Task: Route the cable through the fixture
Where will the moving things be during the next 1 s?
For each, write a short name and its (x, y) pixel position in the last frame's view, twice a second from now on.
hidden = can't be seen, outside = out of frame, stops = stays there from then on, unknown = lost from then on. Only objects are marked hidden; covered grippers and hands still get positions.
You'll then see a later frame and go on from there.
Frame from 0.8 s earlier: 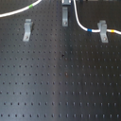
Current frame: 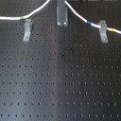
white cable with colored bands: (66, 2) (65, 3) (62, 4)

